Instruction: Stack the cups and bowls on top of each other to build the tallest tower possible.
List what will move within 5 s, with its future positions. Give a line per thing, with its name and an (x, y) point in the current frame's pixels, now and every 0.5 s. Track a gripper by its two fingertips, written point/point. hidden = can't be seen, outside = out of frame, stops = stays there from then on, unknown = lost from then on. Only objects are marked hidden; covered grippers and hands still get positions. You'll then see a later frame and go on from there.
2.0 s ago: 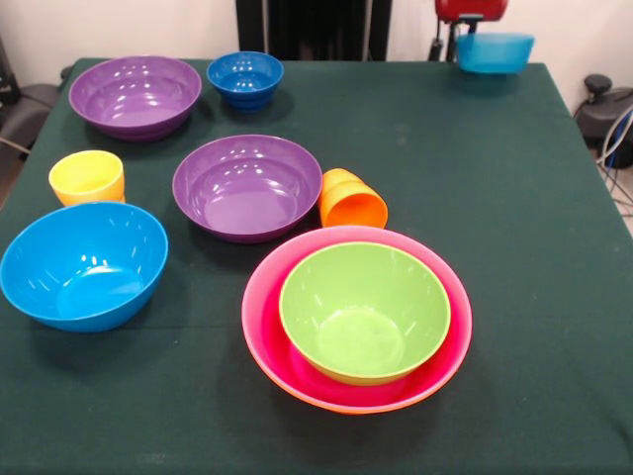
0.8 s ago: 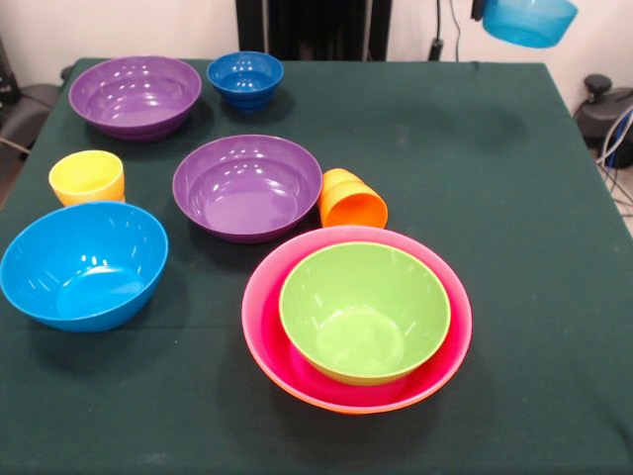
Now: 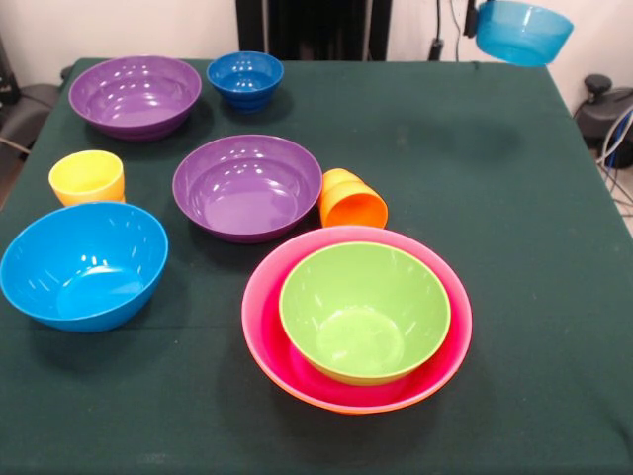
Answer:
translucent blue bowl: (523, 34) (503, 61) (482, 93) (461, 113) (459, 118) (467, 118) (486, 98) (507, 92) (522, 132) (515, 174) (505, 191)
gripper: (479, 38)/(479, 38) (462, 63)/(462, 63) (440, 93)/(440, 93) (418, 113)/(418, 113) (417, 119)/(417, 119) (425, 119)/(425, 119) (444, 100)/(444, 100) (461, 90)/(461, 90) (481, 124)/(481, 124) (466, 185)/(466, 185) (460, 193)/(460, 193)

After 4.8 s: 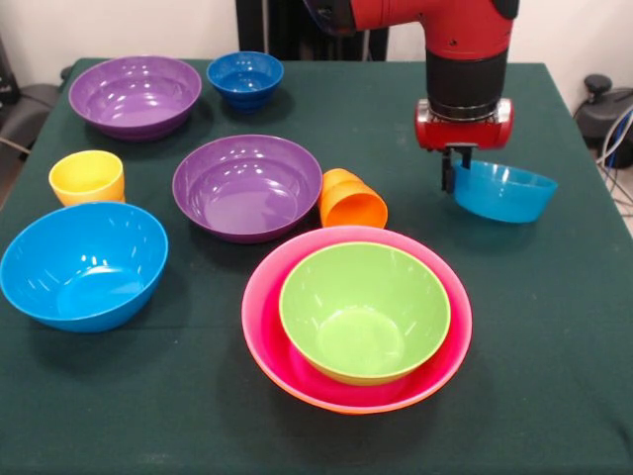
translucent blue bowl: (503, 191) (508, 192) (536, 203) (571, 215) (592, 210) (602, 198) (603, 200) (574, 226) (509, 254) (455, 269) (440, 279)
gripper: (459, 191)/(459, 191) (462, 193)/(462, 193) (483, 193)/(483, 193) (514, 221)/(514, 221) (542, 211)/(542, 211) (546, 191)/(546, 191) (550, 192)/(550, 192) (522, 216)/(522, 216) (449, 247)/(449, 247) (387, 261)/(387, 261) (381, 274)/(381, 274)

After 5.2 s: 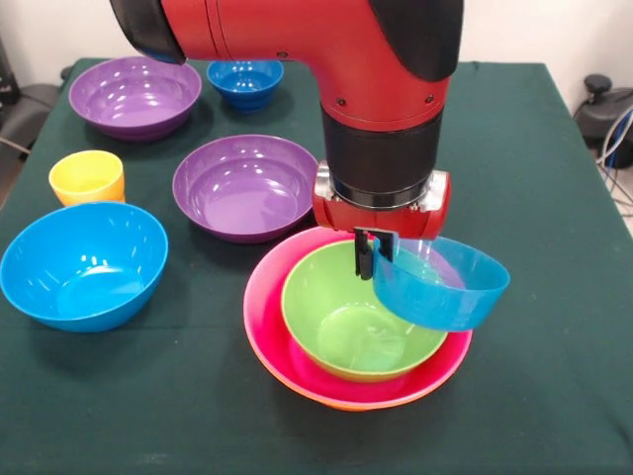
translucent blue bowl: (439, 283) (436, 286) (436, 295) (441, 310) (452, 295) (454, 287) (451, 286) (448, 288) (439, 299) (398, 320) (369, 330)
gripper: (379, 278)/(379, 278) (376, 281)/(376, 281) (374, 292)/(374, 292) (377, 303)/(377, 303) (391, 285)/(391, 285) (391, 277)/(391, 277) (389, 277)/(389, 277) (385, 278)/(385, 278) (377, 288)/(377, 288) (335, 310)/(335, 310) (304, 329)/(304, 329)

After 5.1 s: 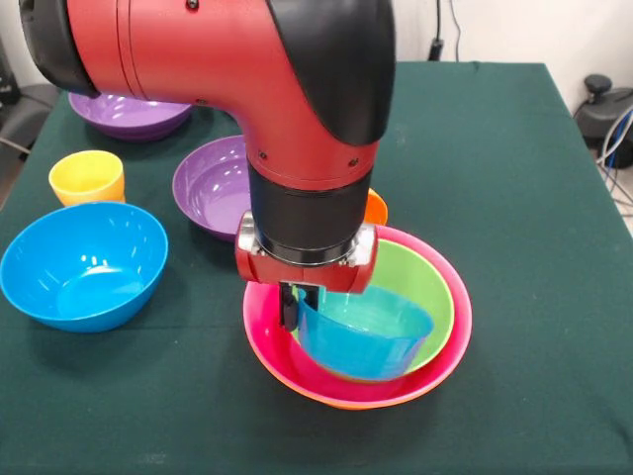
translucent blue bowl: (364, 332) (377, 303) (408, 278) (438, 265) (430, 273) (413, 283) (382, 295) (339, 318) (346, 327) (372, 319) (417, 291)
gripper: (304, 329)/(304, 329) (313, 302)/(313, 302) (336, 277)/(336, 277) (368, 262)/(368, 262) (363, 269)/(363, 269) (349, 281)/(349, 281) (330, 284)/(330, 284) (282, 312)/(282, 312) (285, 329)/(285, 329) (312, 320)/(312, 320) (356, 292)/(356, 292)

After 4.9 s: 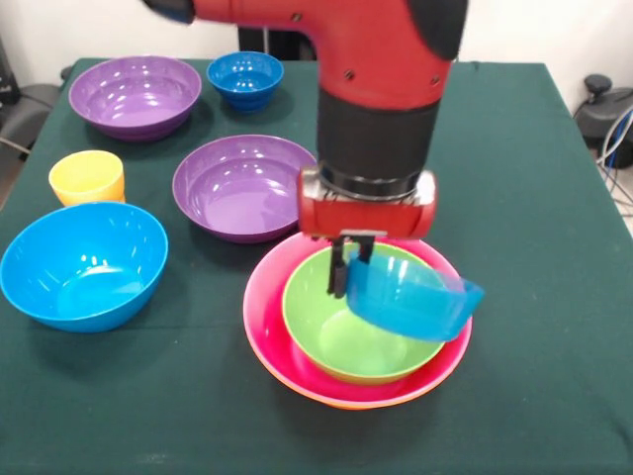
translucent blue bowl: (411, 296) (437, 273) (432, 274) (419, 279) (388, 289) (376, 288) (379, 294) (368, 313) (365, 318) stops
gripper: (347, 299)/(347, 299) (373, 274)/(373, 274) (372, 272)/(372, 272) (356, 277)/(356, 277) (333, 289)/(333, 289) (314, 286)/(314, 286) (323, 294)/(323, 294) (340, 300)/(320, 299) (352, 300)/(307, 298) (350, 288)/(302, 287) (360, 217)/(308, 214)

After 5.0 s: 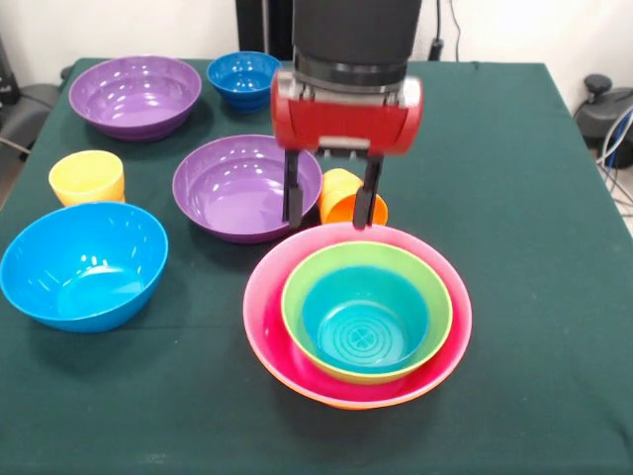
orange cup: (351, 202) (351, 202) (351, 202) (353, 199) (356, 190) (356, 180) (355, 178) (355, 178) (355, 178) (350, 178) (347, 181)
gripper: (360, 216)/(308, 213) (376, 192)/(324, 190) (378, 185)/(335, 186) (385, 199)/(347, 202) (394, 174)/(358, 177) (397, 167)/(362, 170) (397, 165)/(362, 169) (401, 162)/(366, 165) (383, 153)/(351, 155) (355, 148)/(325, 147) (340, 147)/(310, 144)

